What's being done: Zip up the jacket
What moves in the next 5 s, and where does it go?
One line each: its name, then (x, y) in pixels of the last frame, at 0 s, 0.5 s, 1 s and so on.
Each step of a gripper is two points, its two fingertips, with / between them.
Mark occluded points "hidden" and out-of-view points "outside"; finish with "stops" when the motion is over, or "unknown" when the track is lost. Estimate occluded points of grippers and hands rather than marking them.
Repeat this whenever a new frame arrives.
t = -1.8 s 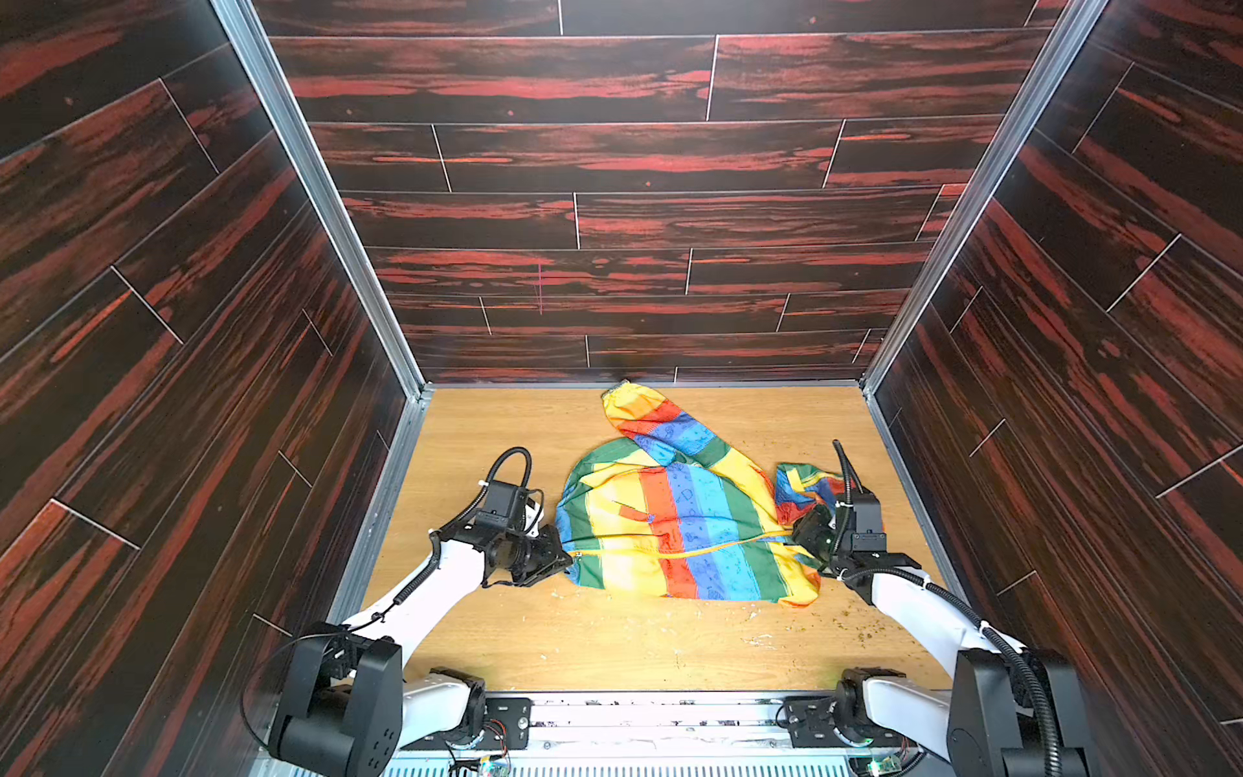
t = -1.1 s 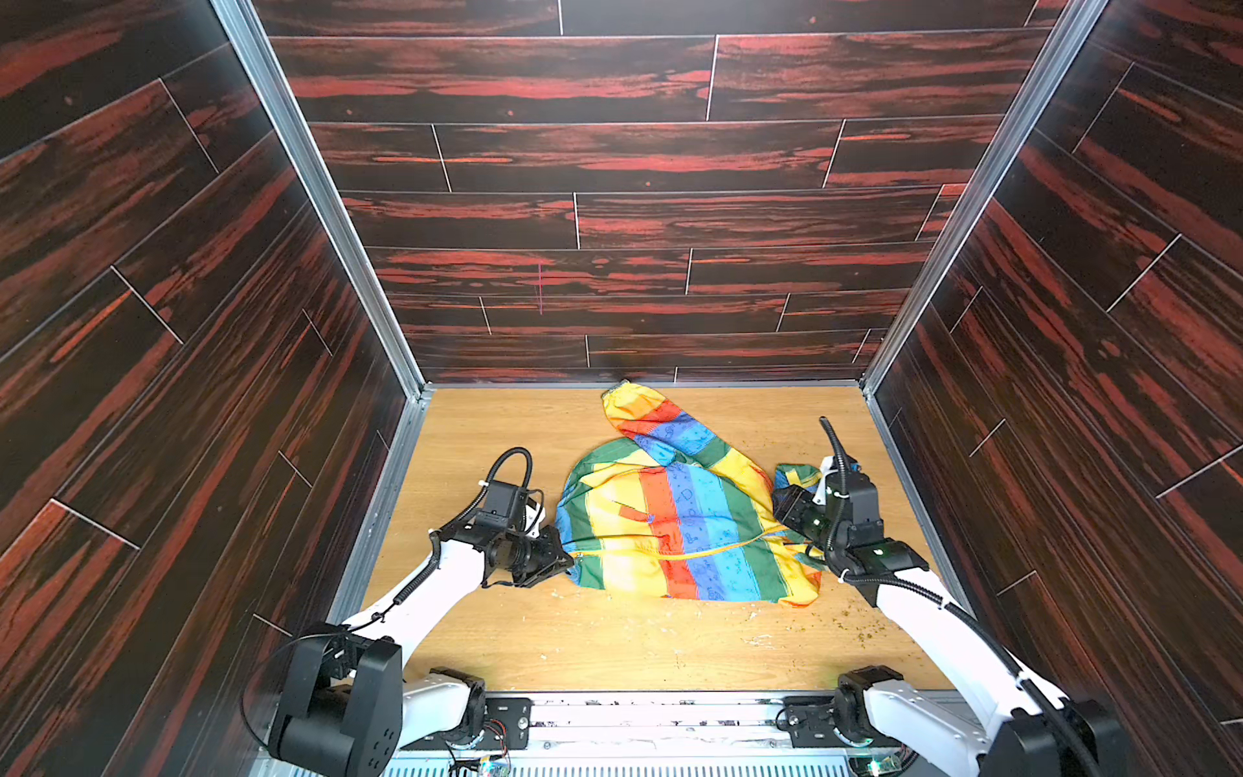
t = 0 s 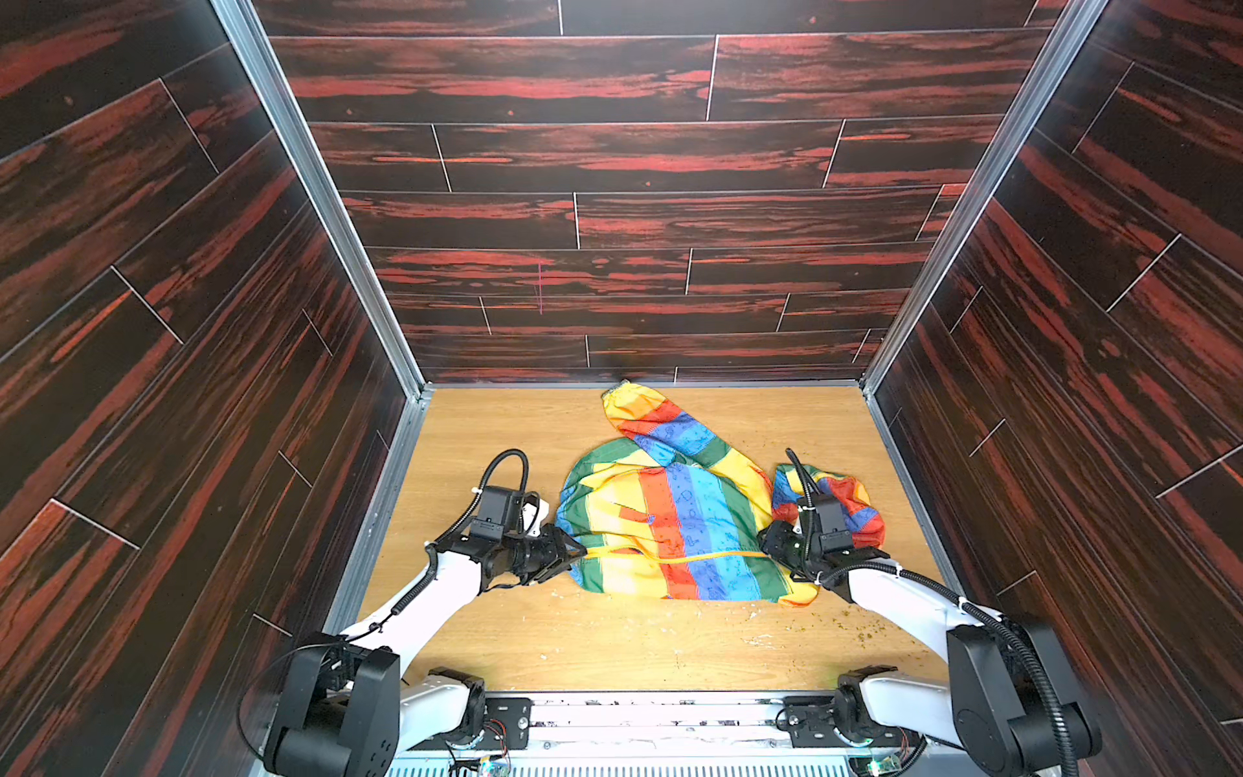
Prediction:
robot's left gripper: (574, 561)/(586, 551) (572, 571)/(586, 560) (572, 574)/(586, 564) (580, 564)/(589, 558) (589, 557)/(590, 556) (598, 540)/(600, 540) (615, 532)/(617, 532) stops
robot's right gripper: (759, 535)/(778, 548) (757, 528)/(776, 540) (757, 528)/(775, 540) (755, 516)/(773, 527) (730, 491)/(744, 500) (647, 514)/(657, 518) (636, 519)/(642, 529) (628, 519)/(631, 534) (624, 518)/(626, 528) (630, 516)/(630, 522) (626, 523)/(628, 535)

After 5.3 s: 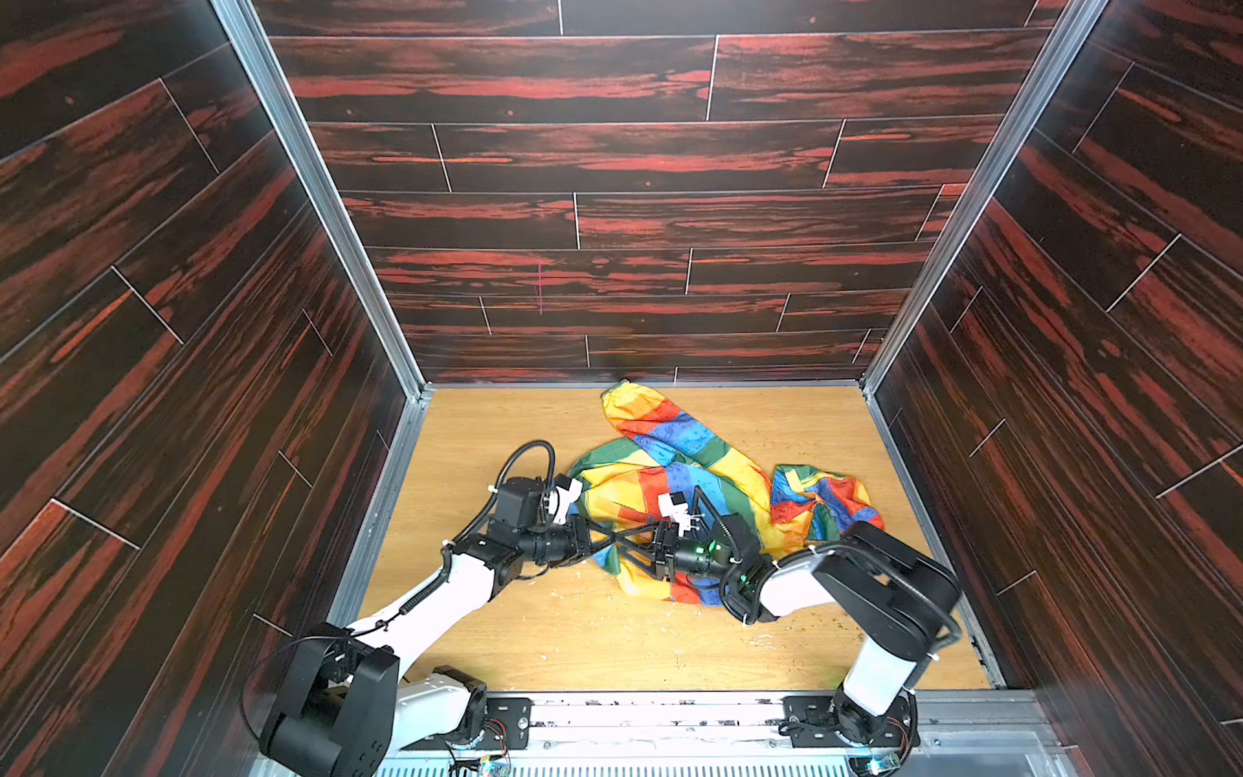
robot's left gripper: (610, 543)/(617, 539) (586, 574)/(604, 564) (590, 571)/(597, 567) (607, 555)/(609, 554) (615, 548)/(617, 547) (617, 547)/(618, 546) (617, 547)/(618, 546) (609, 548)/(622, 540) stops

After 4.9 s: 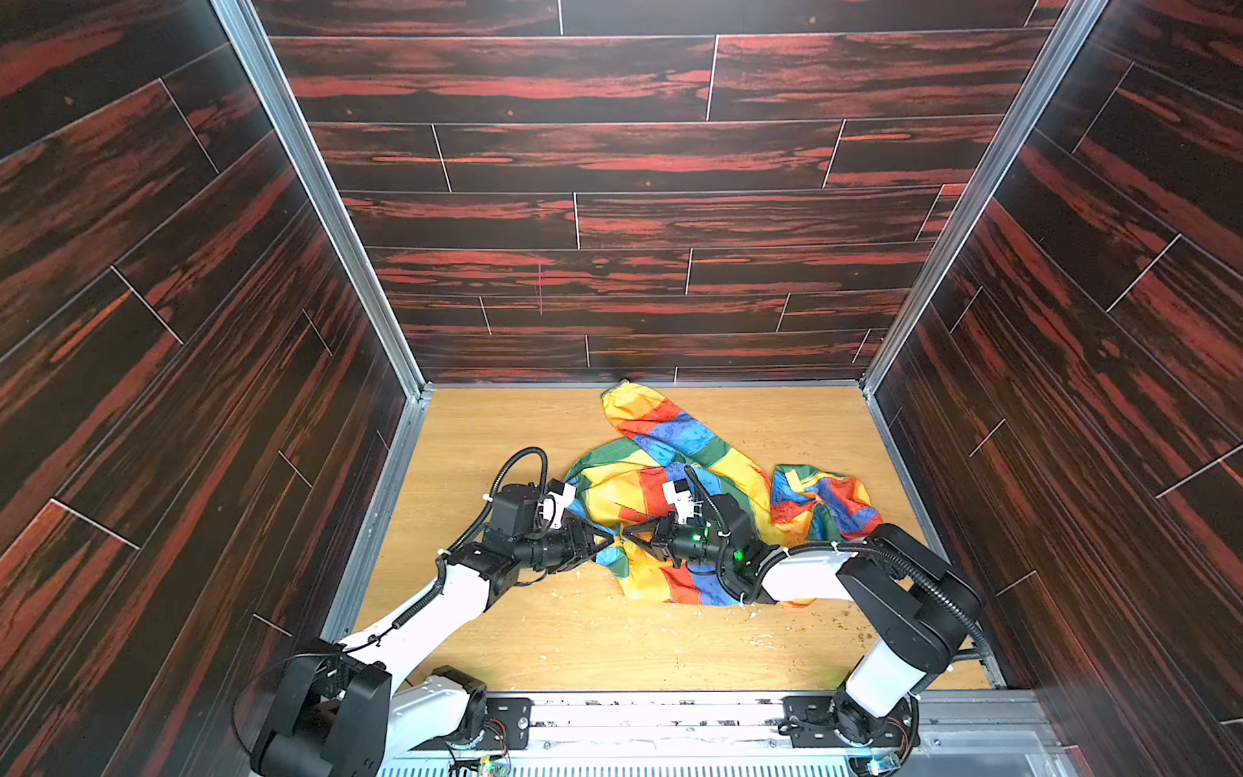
robot's left gripper: (606, 545)/(613, 540) (608, 543)/(610, 542) (602, 542)/(603, 541) (597, 543)/(598, 542) (591, 543)/(592, 542) (587, 543)/(589, 542) (584, 544)/(585, 543) (582, 545)/(584, 544) stops

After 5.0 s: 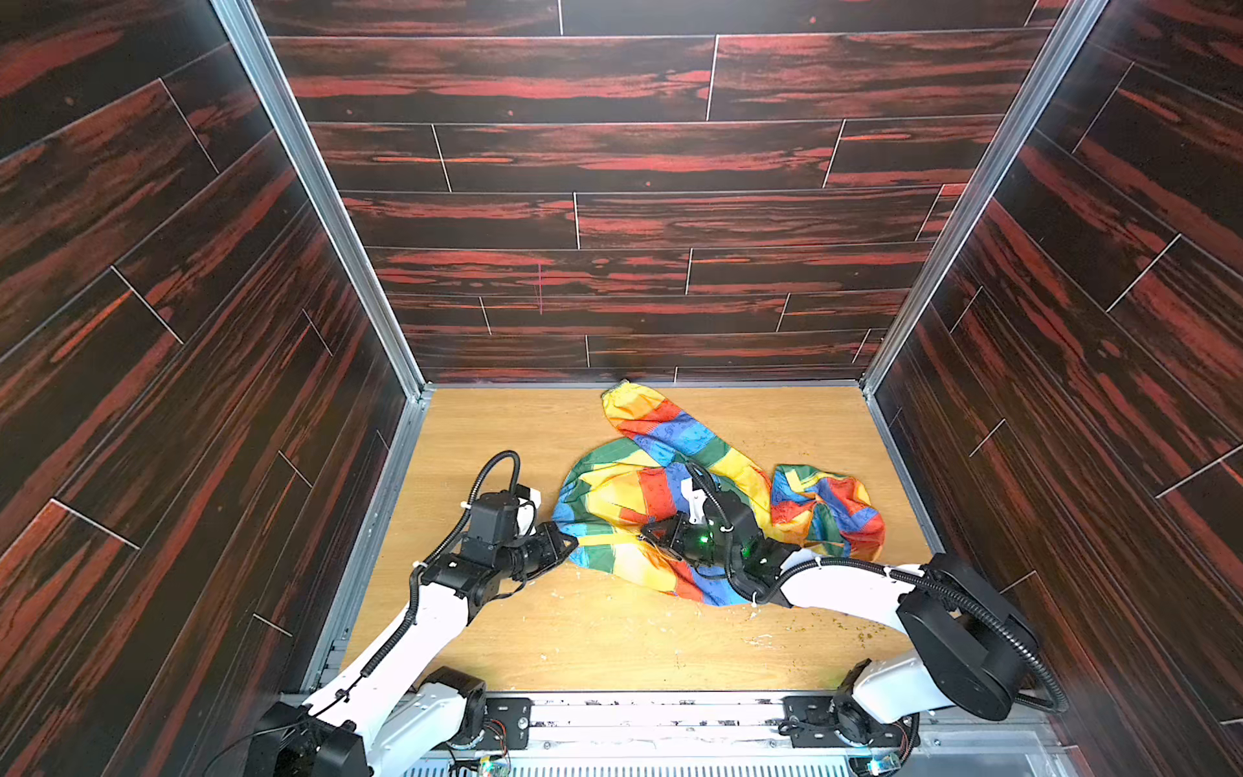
robot's left gripper: (574, 543)/(576, 542) (569, 543)/(571, 542) (566, 543)/(568, 541) (561, 545)/(562, 543) (557, 545)/(558, 544) (551, 545)/(553, 543) stops
robot's right gripper: (644, 529)/(644, 529) (646, 529)/(646, 529) (648, 530)/(648, 530) (650, 530)/(650, 530) (652, 530)/(653, 531) (654, 530)/(655, 530) (663, 530)/(664, 530) (673, 529)/(673, 529) (683, 525)/(683, 525) (696, 525)/(697, 525) (708, 525)/(708, 525)

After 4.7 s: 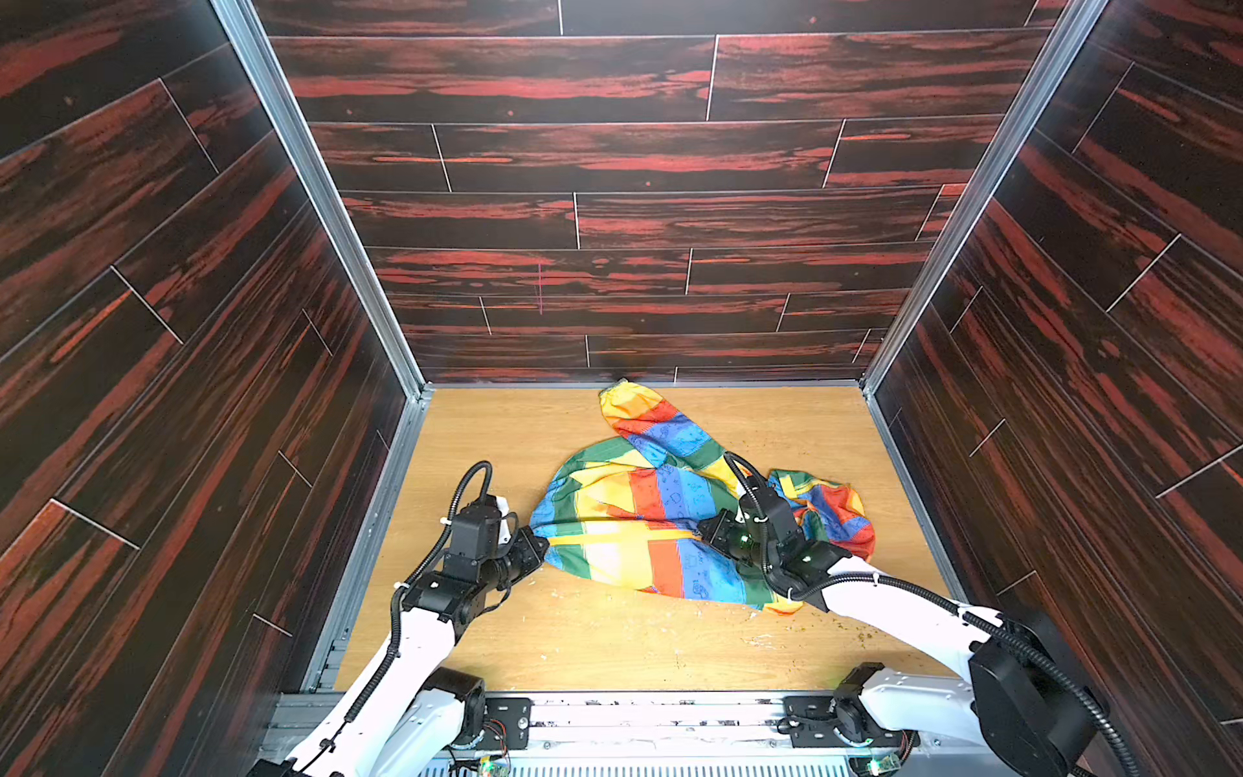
robot's right gripper: (701, 524)/(701, 524) (711, 526)/(711, 526) (717, 526)/(717, 526) (720, 528)/(720, 528) (726, 528)/(726, 528) (734, 525)/(735, 525) (749, 524)/(749, 524) (761, 522)/(762, 523) (779, 521)/(779, 521) stops

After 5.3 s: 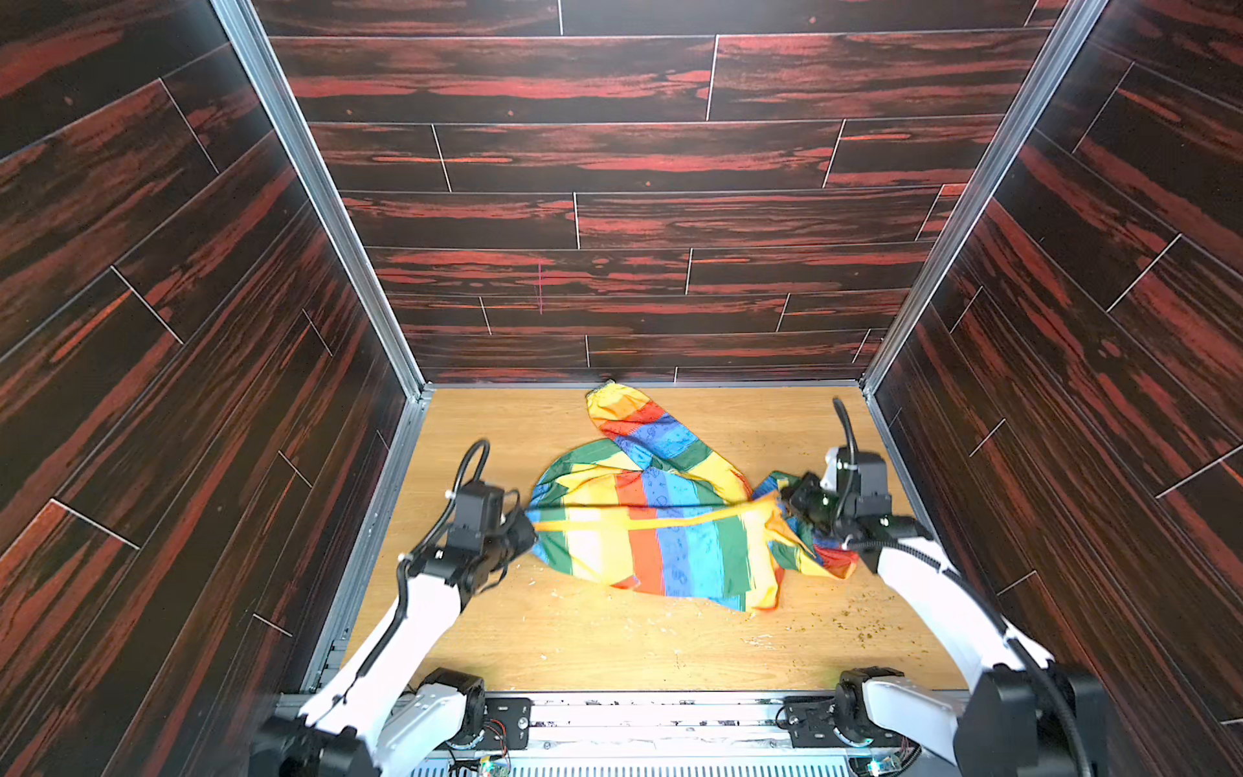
rainbow striped jacket: (672, 509) (678, 480) (671, 473) (665, 471) (660, 485) (655, 497) stops
robot's left gripper: (528, 527)/(530, 526) (550, 332)/(552, 330) (540, 423)/(542, 422) (529, 503)/(531, 502) (523, 546)/(525, 545) (512, 571)/(528, 557) (472, 551)/(508, 522) (437, 497)/(485, 472) (403, 470)/(458, 445) (419, 525)/(468, 502) (424, 518)/(470, 495)
robot's right gripper: (784, 488)/(784, 488) (821, 331)/(821, 332) (796, 394)/(797, 394) (776, 493)/(776, 493) (775, 538)/(775, 539) (770, 549)/(773, 552) (794, 515)/(811, 531) (868, 444)/(895, 458) (912, 409)/(959, 444) (841, 453)/(890, 473) (809, 473)/(860, 482)

